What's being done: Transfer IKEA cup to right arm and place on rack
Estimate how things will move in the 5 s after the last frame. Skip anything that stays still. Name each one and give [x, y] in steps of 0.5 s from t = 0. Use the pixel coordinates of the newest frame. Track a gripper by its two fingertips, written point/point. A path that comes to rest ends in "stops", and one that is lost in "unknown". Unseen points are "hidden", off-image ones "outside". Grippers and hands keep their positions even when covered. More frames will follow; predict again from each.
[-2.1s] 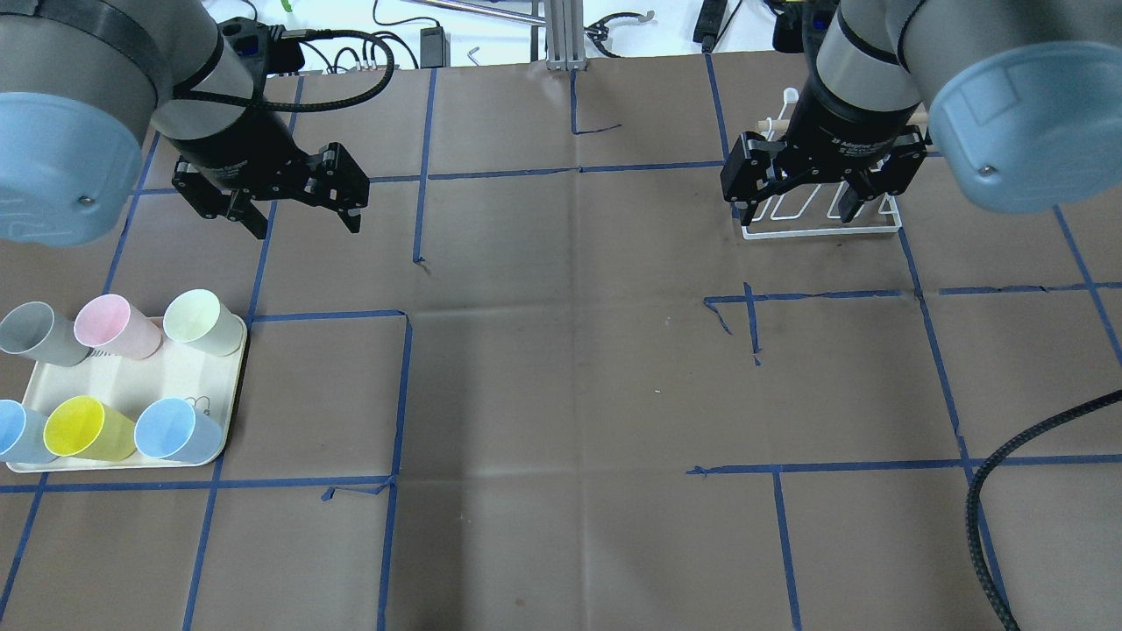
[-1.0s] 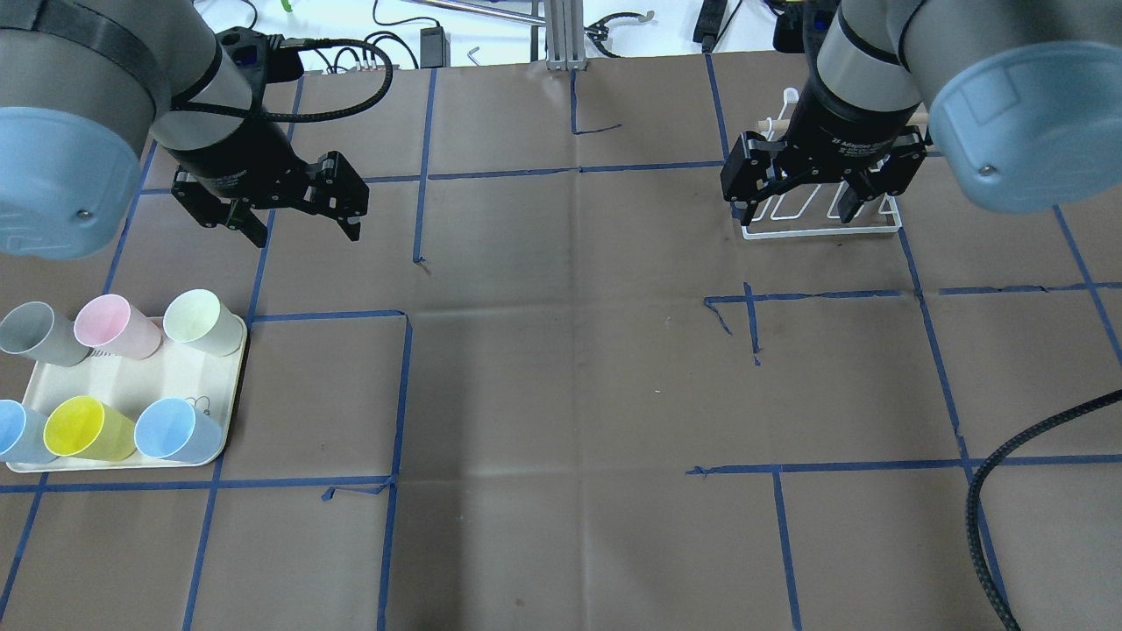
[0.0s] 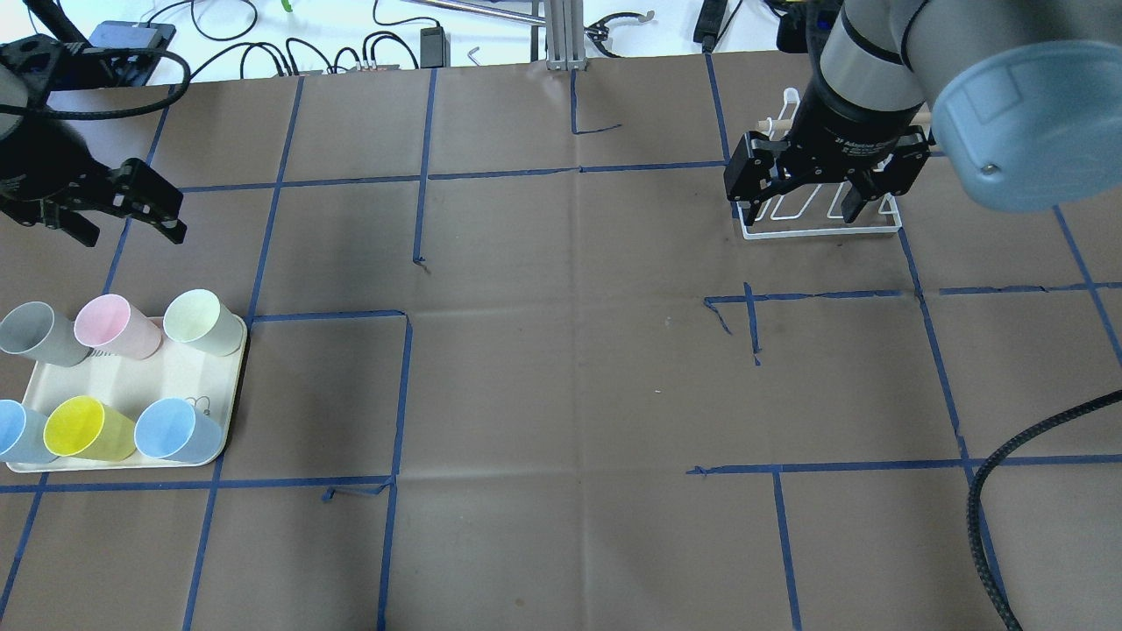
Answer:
white cup: [203, 323] [203, 323] [203, 323] [203, 323] [203, 323] [202, 323] [196, 322] [187, 282] [265, 227] [343, 173] [423, 108]
robot's left gripper: [98, 240]/[179, 237] [90, 267]/[165, 262] [132, 282]/[201, 279] [175, 321]/[240, 317] [189, 334]/[251, 331] [193, 331]/[247, 330] [210, 317]/[216, 317] [175, 273]/[177, 273] [188, 196]/[190, 196] [323, 162]/[325, 162] [430, 92]/[431, 92]
robot's right gripper: [749, 219]/[839, 217] [749, 221]/[839, 219] [748, 222]/[838, 220] [746, 219]/[836, 218] [738, 185]/[825, 185] [727, 134]/[813, 144] [709, 118]/[791, 139] [694, 113]/[766, 151] [652, 110]/[708, 163] [658, 159]/[696, 224] [682, 188]/[693, 263]

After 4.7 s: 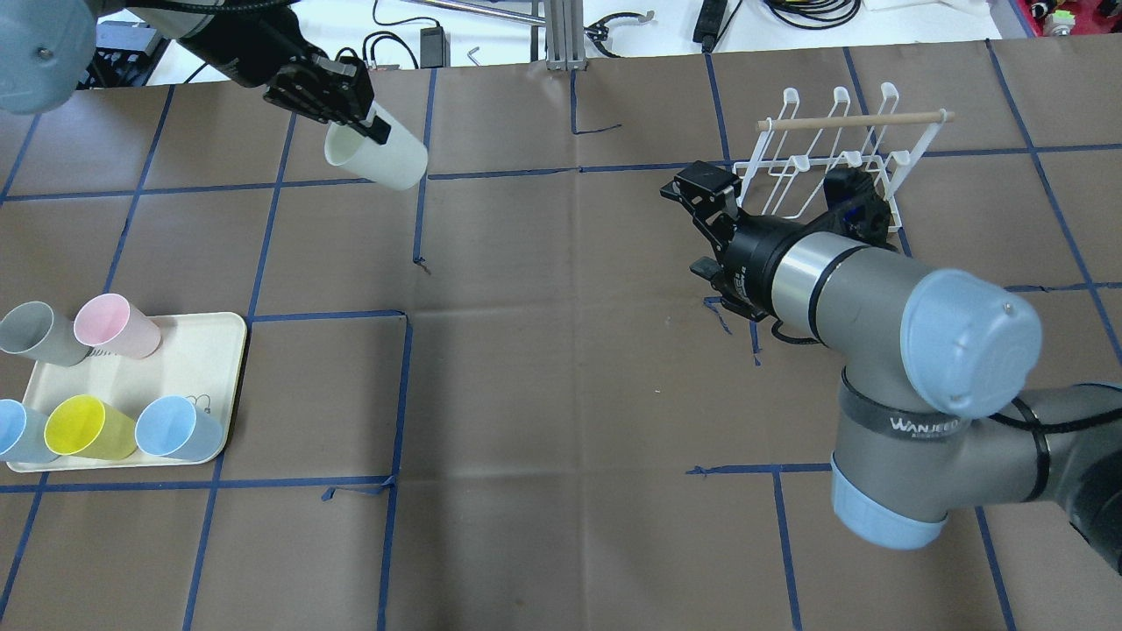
white cup: [377, 149] [449, 86] [507, 119] [555, 163] [577, 190] [579, 195] [578, 195] [577, 195] [575, 193] stops
robot's left gripper: [383, 136]/[384, 136] [450, 80]/[451, 80] [499, 122]/[500, 123] [564, 187]/[565, 188] [577, 217]/[578, 218] [578, 220]/[579, 221] [578, 220]/[579, 221] [577, 219]/[578, 221] [577, 219]/[578, 220] [575, 215]/[579, 219] [542, 197]/[584, 230]
robot's right gripper: [669, 187]/[695, 257] [688, 169]/[692, 247] [691, 144]/[692, 223] [677, 159]/[681, 239] [659, 170]/[660, 252] [606, 162]/[613, 244] [590, 153]/[599, 234] [582, 147]/[592, 227] [578, 151]/[587, 218] [575, 152]/[582, 210] [574, 151]/[582, 209]

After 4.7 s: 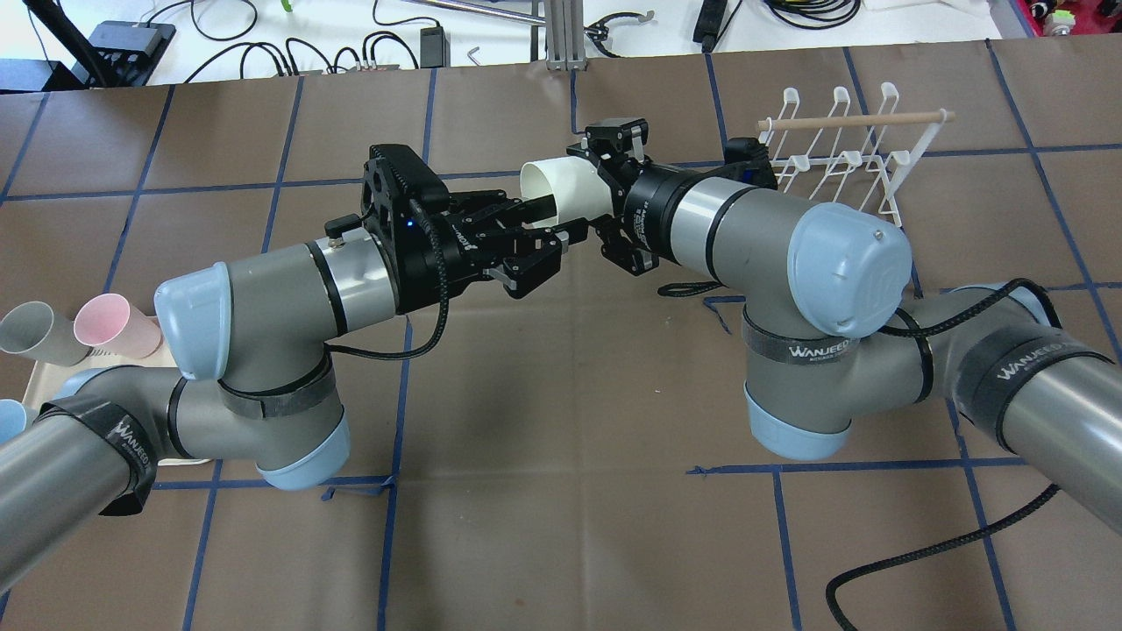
white cup: [570, 189] [575, 182] [621, 136] [667, 90] [749, 48] [792, 30] [808, 52] [806, 83] stops
robot's left gripper: [565, 206]/[585, 223] [518, 190]/[568, 226] [425, 156]/[472, 179] [358, 163]/[413, 163] [293, 193]/[361, 182] [247, 215]/[333, 204] [236, 233]/[327, 223] [213, 254]/[302, 249] [123, 342]/[206, 338] [92, 406]/[171, 401] [111, 409]/[185, 404]
robot's right gripper: [575, 152]/[582, 210] [575, 148]/[583, 205] [593, 103]/[611, 155] [652, 47]/[688, 82] [743, 2]/[791, 15] outside [789, 28]/[837, 29] [790, 52]/[836, 54] [787, 54]/[833, 56] [787, 48]/[834, 50] [786, 45]/[833, 47]

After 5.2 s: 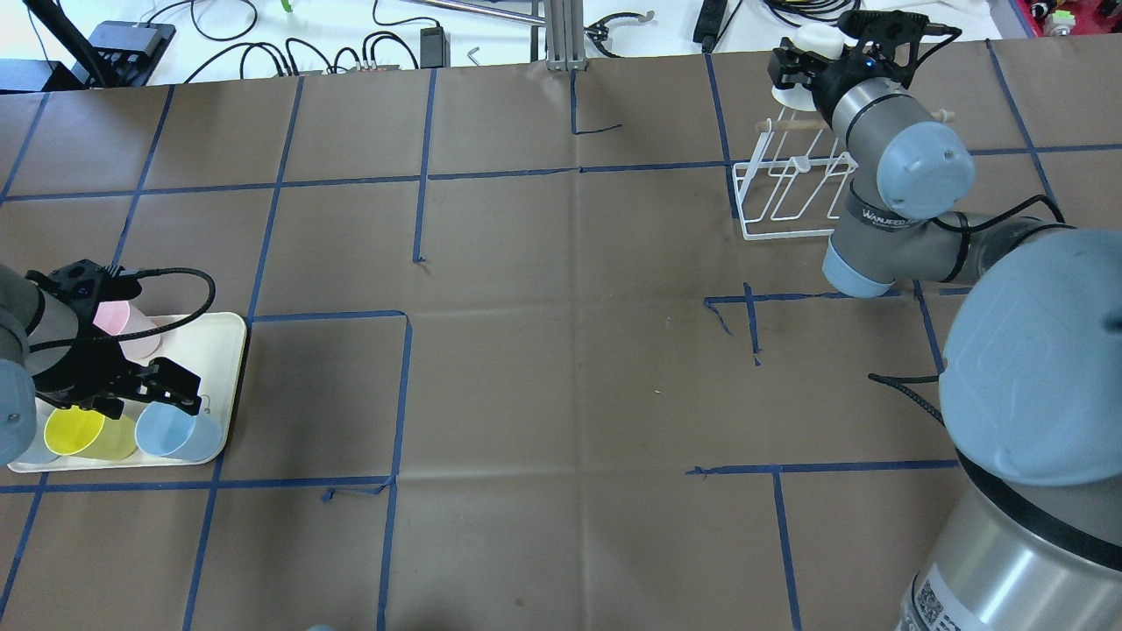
white cup: [799, 77] [792, 86] [784, 117] stops
light blue cup: [179, 431] [179, 431] [179, 431] [173, 426] [133, 381] [93, 274] [222, 191] [365, 113] [442, 76] [479, 123] [499, 155]
robot's left gripper: [124, 412]/[196, 408] [160, 434]/[228, 430] [167, 430]/[229, 428] [191, 427]/[205, 427] [151, 387]/[152, 387] [116, 276]/[118, 276] [246, 191]/[247, 191] [379, 109]/[381, 109] [448, 82]/[449, 82] [487, 142]/[489, 142] [503, 173]/[504, 174]
robot's right gripper: [786, 44]/[832, 46] [776, 54]/[821, 56] [767, 61]/[829, 63] [772, 40]/[837, 41] outside outside/[793, 16] [671, 33]/[724, 84] [660, 58]/[676, 135] [664, 85]/[657, 168] [644, 144]/[642, 223] [604, 134]/[605, 216]

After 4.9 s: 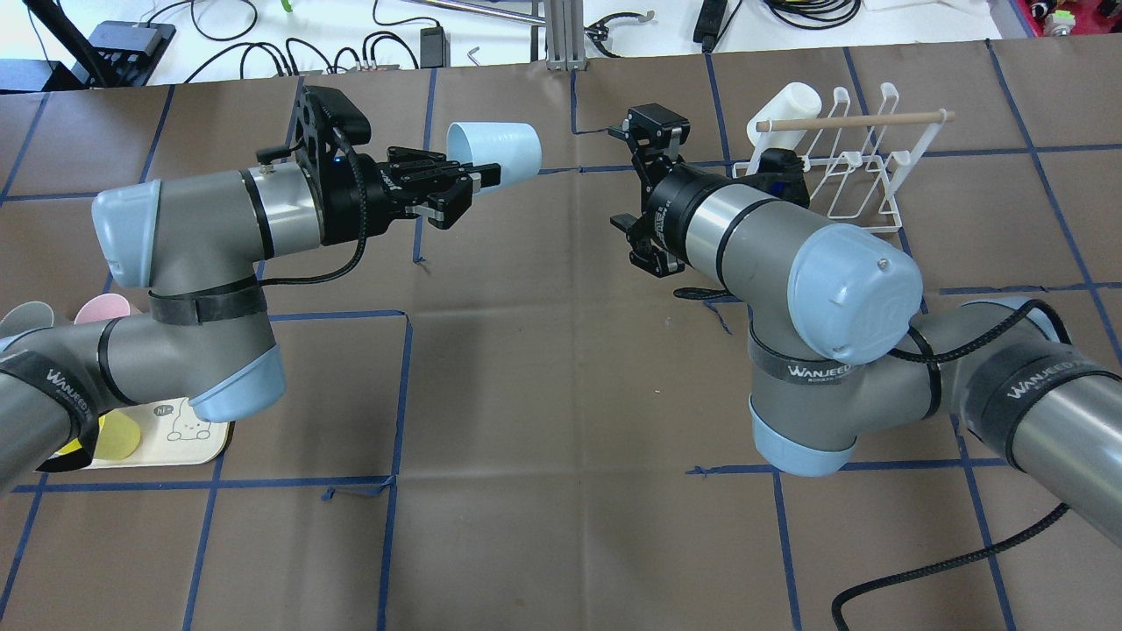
light blue cup: [494, 154] [508, 156] [508, 155] [508, 155] [508, 154] [508, 154] [507, 154] [508, 153] [553, 108] [633, 37] [758, 10]
robot's left gripper: [499, 170]/[499, 171] [513, 174]/[514, 174] [515, 173]/[516, 174] [515, 172]/[516, 173] [515, 171]/[516, 172] [515, 171]/[516, 172] [510, 165]/[519, 172] [482, 150]/[520, 179] [388, 122]/[428, 147] [335, 104]/[383, 110] [317, 120]/[383, 114]
robot's right gripper: [617, 134]/[618, 215] [575, 142]/[577, 224] [547, 135]/[552, 217] [526, 121]/[533, 202] [516, 111]/[523, 191] [515, 114]/[521, 187] [513, 122]/[518, 180] [513, 120]/[518, 178] [551, 82]/[555, 139] outside/[654, 46] outside/[788, 5]

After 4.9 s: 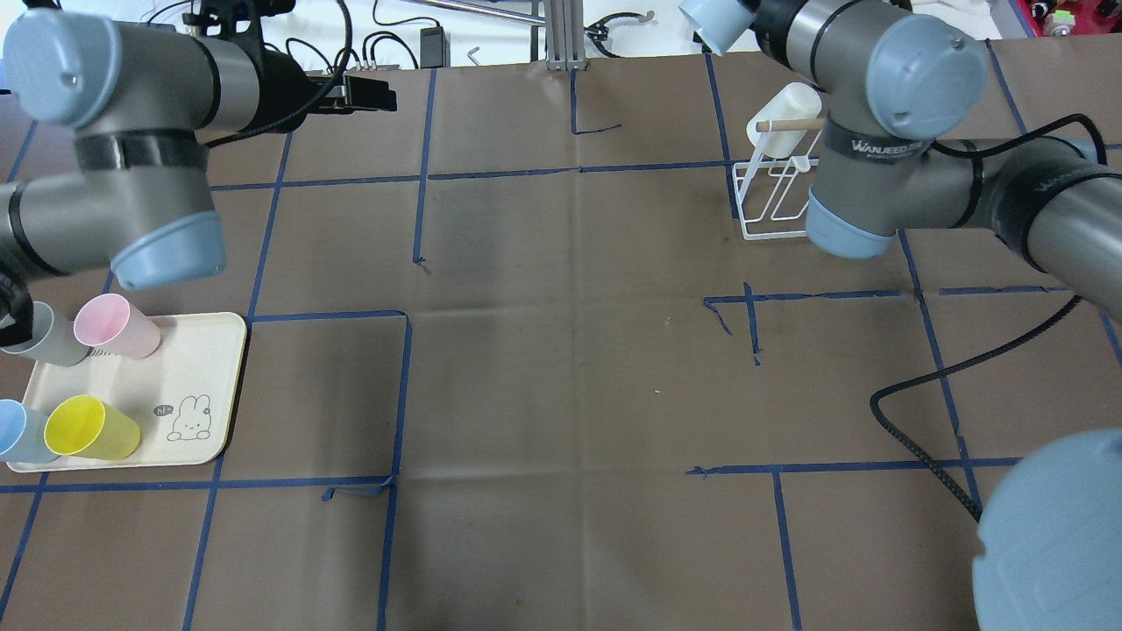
light blue cup: [722, 12] [838, 7] [871, 19] [901, 31] [903, 52] [896, 72] [885, 95] [877, 114] stops
robot's left gripper: [328, 106]/[390, 103] [274, 181]/[349, 174] [251, 228]/[335, 214] [248, 227]/[333, 211] [245, 225]/[331, 210] stops
robot's right gripper: outside/[750, 12] outside outside [884, 9]/[933, 12] [883, 35]/[929, 38] [874, 54]/[920, 57] [869, 56]/[931, 60] [888, 10]/[954, 14] outside [803, 25]/[883, 24] [769, 128]/[856, 123]

